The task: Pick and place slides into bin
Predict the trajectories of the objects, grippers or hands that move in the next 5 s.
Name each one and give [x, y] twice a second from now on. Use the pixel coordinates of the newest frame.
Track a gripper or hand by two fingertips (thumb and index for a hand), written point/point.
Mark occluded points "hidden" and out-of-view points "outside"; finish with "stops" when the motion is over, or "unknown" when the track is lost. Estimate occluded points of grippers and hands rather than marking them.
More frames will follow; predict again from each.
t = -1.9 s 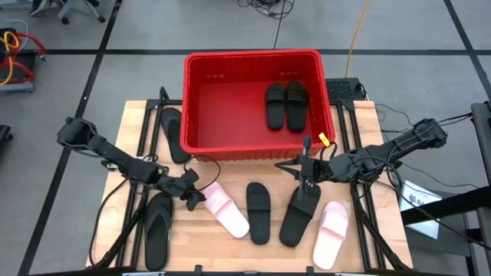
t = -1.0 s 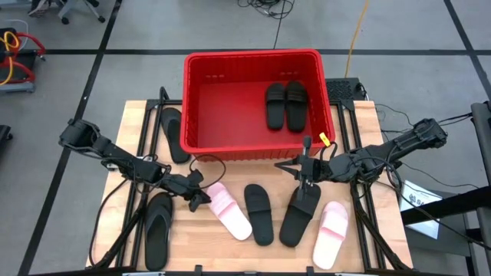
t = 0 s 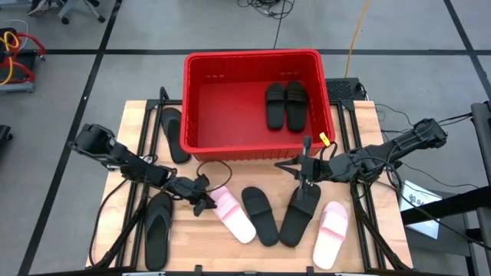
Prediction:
pink slide: [233, 215] [236, 217] [237, 218] [238, 219] [238, 220] [236, 218] [232, 212] [228, 210] [222, 200] [211, 149] [212, 115]
robot's left gripper: [216, 206]/[216, 209] [218, 206]/[218, 210] [221, 209]/[221, 212] [221, 212]/[220, 212] [220, 213]/[220, 213] [220, 212]/[220, 212] [216, 209]/[216, 209] [209, 206]/[209, 206] [203, 200]/[203, 200] [194, 153]/[194, 153] [193, 112]/[193, 112]

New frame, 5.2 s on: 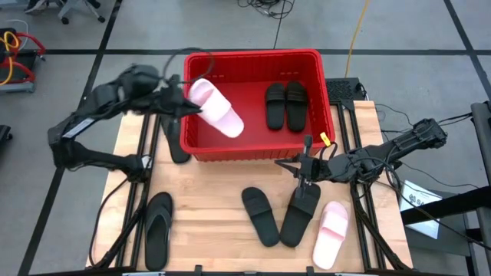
robot's left gripper: [202, 110]/[202, 110] [207, 112]/[207, 112] [209, 112]/[209, 112] [210, 103]/[210, 103] [213, 98]/[213, 99] [211, 95]/[211, 100] [208, 86]/[210, 92] [197, 82]/[200, 89] [196, 85]/[198, 93] stops
robot's right gripper: [276, 161]/[276, 161] [275, 158]/[275, 158] [274, 142]/[274, 142] [275, 129]/[275, 129] [276, 125]/[276, 125] [275, 125]/[275, 125] [287, 123]/[287, 123] [299, 177]/[299, 177] [318, 229]/[318, 229] [333, 228]/[333, 228] [336, 221]/[338, 214]

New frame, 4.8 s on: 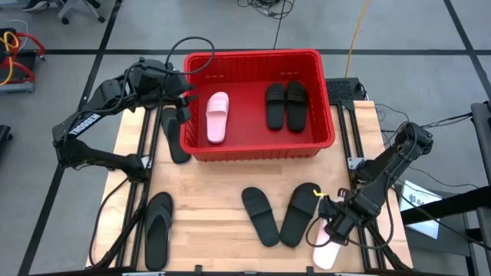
pink slide: [331, 235] [331, 235] [331, 235] [331, 235] [331, 237] [330, 237] [328, 237] [323, 231] [300, 198] [283, 157] [267, 114]
robot's right gripper: [336, 224]/[337, 220] [340, 218]/[342, 212] [329, 218]/[331, 215] [329, 217]/[332, 214] [329, 219]/[331, 216] [329, 224]/[331, 223] [328, 224]/[328, 224] [324, 218]/[324, 218] [309, 195]/[309, 195] [300, 146]/[300, 146] [295, 81]/[295, 81]

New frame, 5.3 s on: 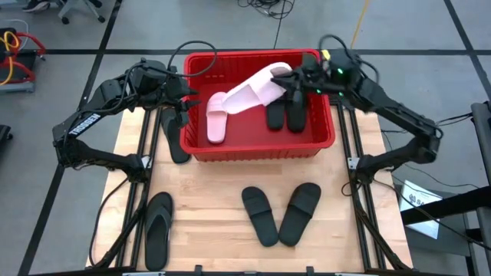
pink slide: [257, 88] [254, 95] [251, 102] [247, 112] [245, 111] [244, 109] [244, 107] [244, 106] stops
hand on the left: outside outside outside outside outside outside outside outside outside [207, 273]/[202, 266] [215, 264]/[213, 253]
robot's left gripper: [199, 94]/[201, 102] [199, 94]/[201, 101] [199, 94]/[201, 101] [199, 94]/[201, 101] [212, 100]/[214, 107] [215, 101]/[216, 108] [215, 101]/[216, 108] [216, 100]/[217, 107] [218, 92]/[220, 99] [236, 86]/[238, 93] [241, 89]/[242, 95]
robot's right gripper: [273, 76]/[273, 76] [262, 77]/[262, 77] [254, 94]/[254, 94] [249, 104]/[249, 104] [247, 104]/[247, 104] [244, 102]/[244, 102] [244, 99]/[244, 96] [242, 98]/[241, 90] [251, 83]/[252, 73] [274, 75]/[276, 65] [277, 75]/[280, 64]

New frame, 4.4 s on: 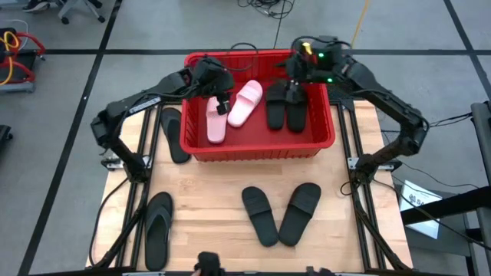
pink slide: [245, 103] [245, 103] [245, 103] [245, 103] [245, 103] [245, 103] [245, 103] [245, 102] [244, 107] [241, 114] [240, 113]
hand on the left: [206, 274]/[199, 269] [213, 266]/[211, 255] [221, 256]/[222, 242] [220, 254]/[221, 240] [220, 252]/[220, 238] [219, 250]/[219, 236] [220, 252]/[218, 239] [221, 253]/[216, 241] [220, 262]/[214, 253] [219, 274]/[213, 268] outside
robot's left gripper: [233, 86]/[235, 92] [240, 88]/[241, 94] [243, 95]/[243, 101] [242, 90]/[243, 96] [242, 90]/[243, 96] [241, 92]/[241, 98] [242, 88]/[243, 94] [242, 91]/[242, 91] [234, 95]/[234, 95] [235, 102]/[235, 102] [231, 104]/[231, 104]

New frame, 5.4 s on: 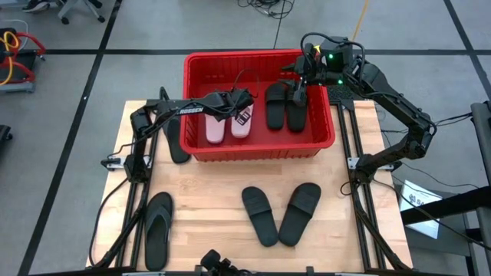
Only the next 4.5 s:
robot's left gripper: [232, 104]/[233, 104] [230, 102]/[234, 105] [227, 95]/[232, 100] [202, 100]/[208, 105] [192, 128]/[198, 134] [193, 146]/[198, 154] [193, 154]/[197, 162] [193, 153]/[198, 160] [194, 151]/[199, 158] [195, 149]/[199, 156]
robot's right gripper: [278, 79]/[281, 70] [278, 79]/[281, 70] [279, 80]/[281, 70] [279, 93]/[280, 83] [276, 122]/[274, 112] [286, 178]/[282, 168] [301, 205]/[298, 195] [313, 206]/[313, 199] [312, 203]/[312, 196] [314, 207]/[313, 201]

